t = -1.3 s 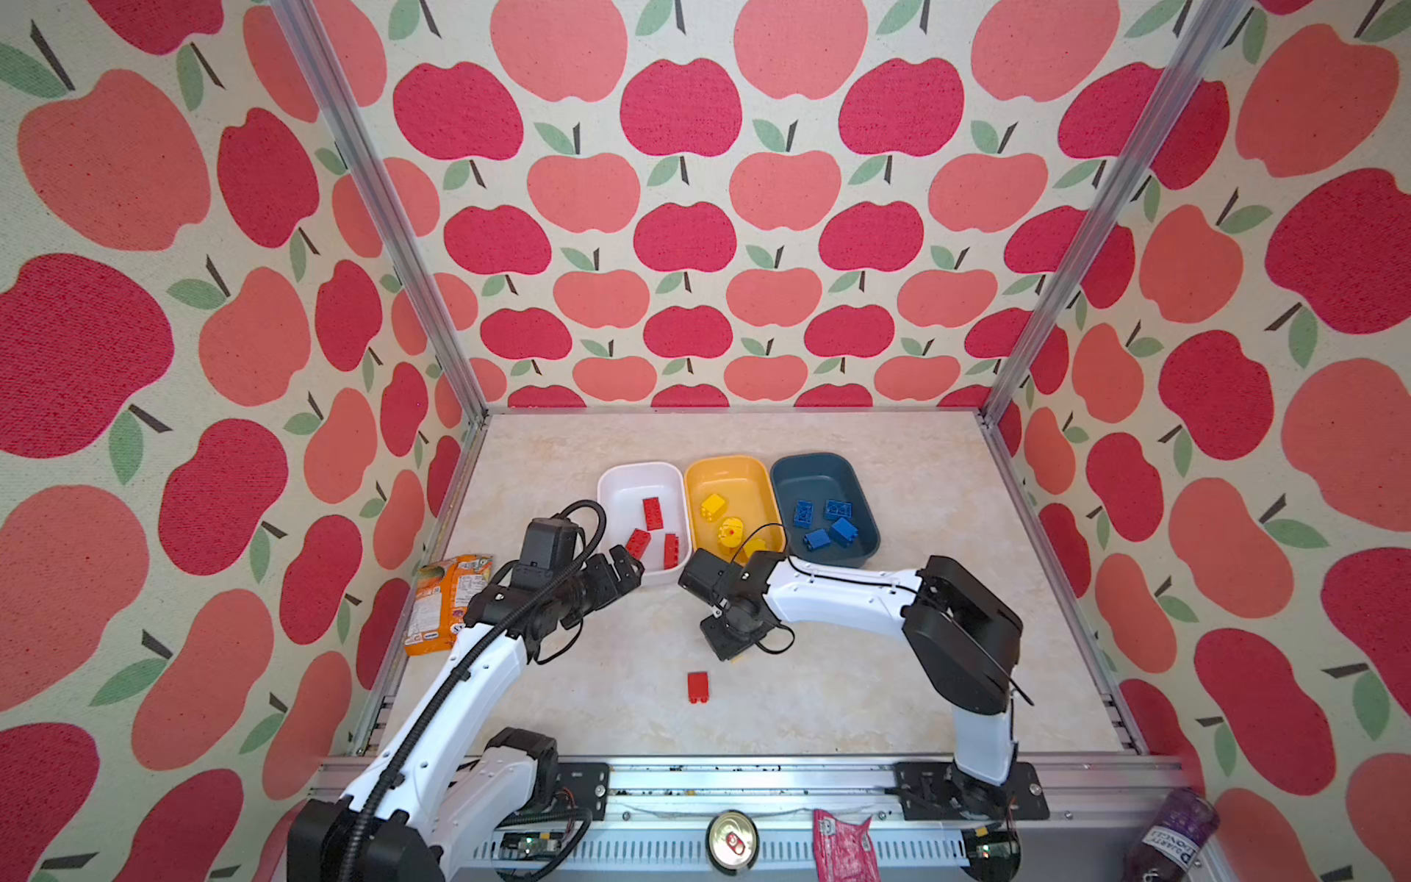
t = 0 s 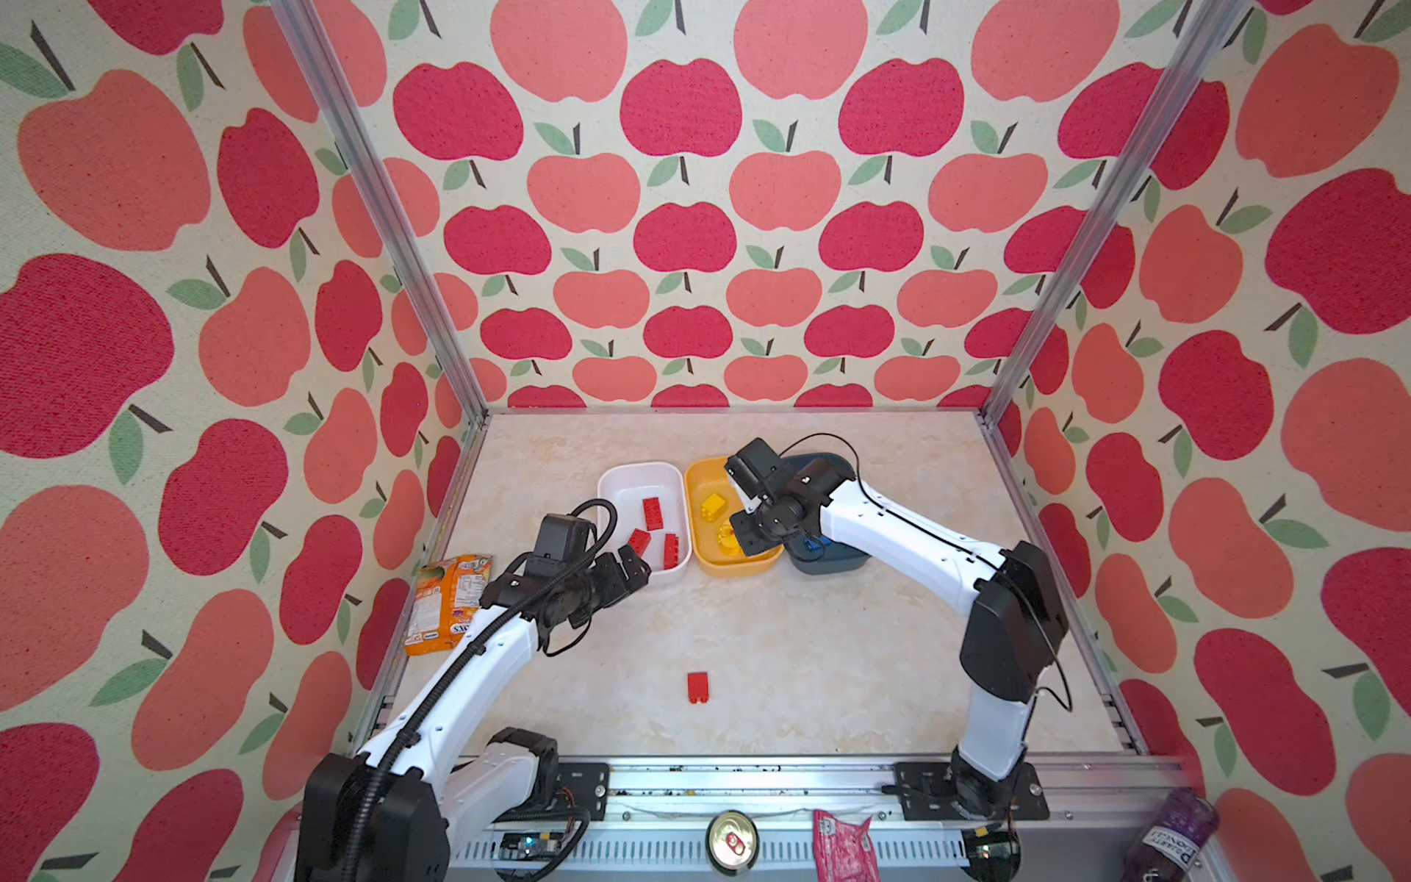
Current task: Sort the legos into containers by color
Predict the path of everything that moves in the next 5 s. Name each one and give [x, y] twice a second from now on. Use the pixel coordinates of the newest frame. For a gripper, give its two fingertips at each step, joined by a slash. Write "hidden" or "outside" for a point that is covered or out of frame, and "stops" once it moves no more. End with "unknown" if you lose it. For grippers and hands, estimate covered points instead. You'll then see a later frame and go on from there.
red lego brick: [697, 688] [697, 688] [697, 688] [697, 688] [697, 688] [697, 688] [697, 688] [697, 688] [697, 684] [699, 678] [687, 622]
robot's left gripper: [604, 598]/[648, 569] [609, 594]/[653, 567] [613, 596]/[658, 569] [621, 599]/[668, 574] [641, 621]/[691, 603] [662, 656]/[708, 646] [672, 666]/[712, 658] [681, 681]/[715, 675] [686, 688]/[707, 685] [688, 680]/[707, 676] [679, 625]/[698, 620]
robot's right gripper: [746, 538]/[758, 533] [744, 498]/[755, 494] [742, 512]/[759, 505] [749, 510]/[768, 503] [761, 539]/[797, 531] [774, 574]/[817, 565] [788, 586]/[831, 579] [792, 597]/[835, 591] stops

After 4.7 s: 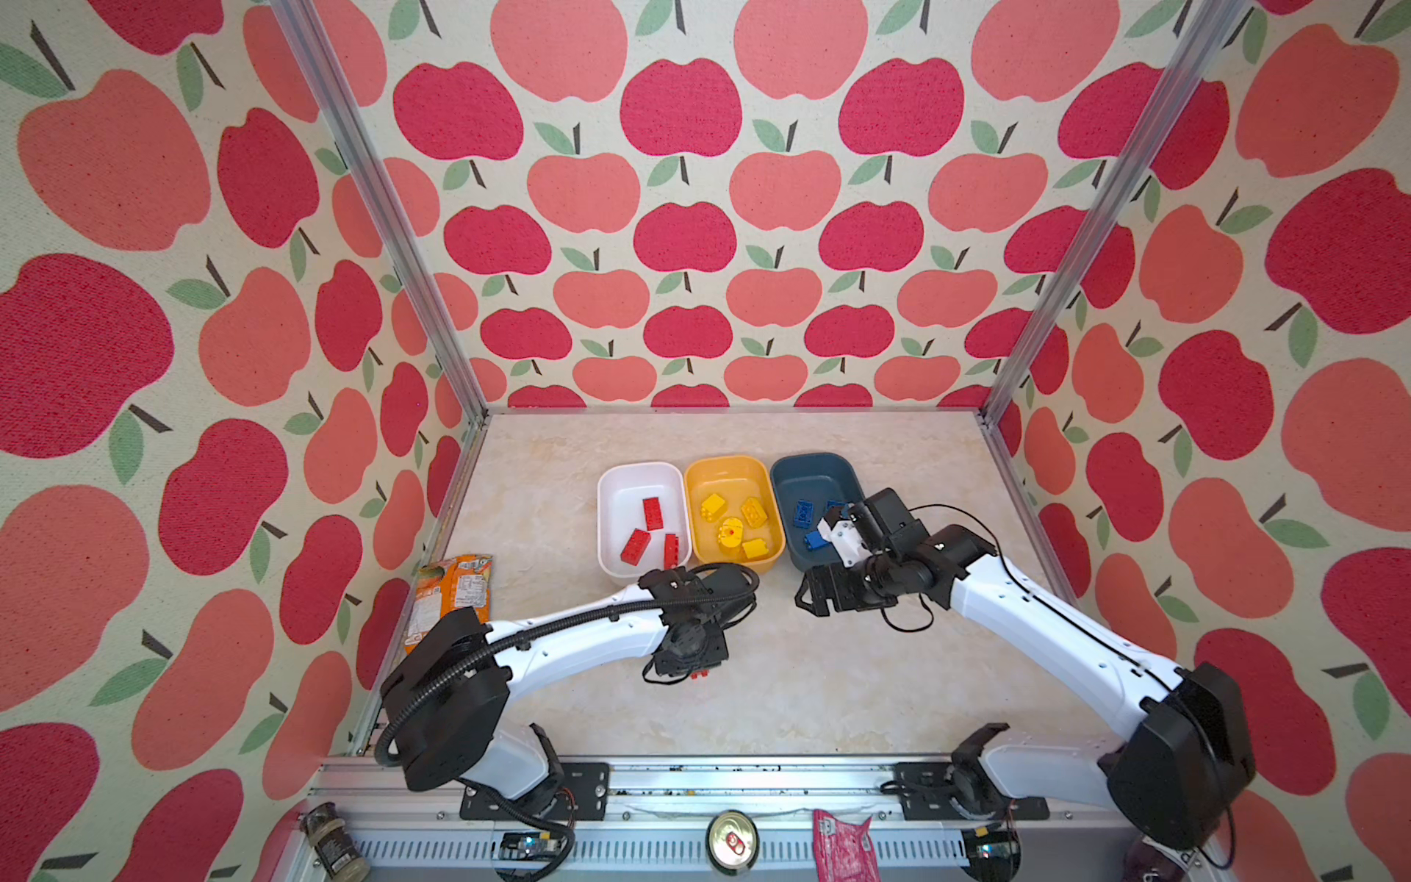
red lego brick: [699, 664] [677, 587] hidden hidden [635, 516] stops
robot's left gripper: [686, 661]/[706, 656] [669, 583]/[687, 577] [642, 527]/[659, 522] [626, 506]/[642, 504] [626, 507]/[644, 505] [618, 495]/[648, 491] [608, 506]/[646, 502] [568, 534]/[618, 526] [535, 537]/[585, 528] [518, 530]/[567, 522] [513, 534]/[562, 525]
robot's right gripper: [797, 601]/[842, 596] [796, 599]/[844, 596] [794, 586]/[843, 586] [791, 579]/[841, 580] [791, 575]/[842, 577] [797, 568]/[849, 570] [828, 542]/[880, 543] [860, 526]/[912, 525] [888, 538]/[940, 535] stops

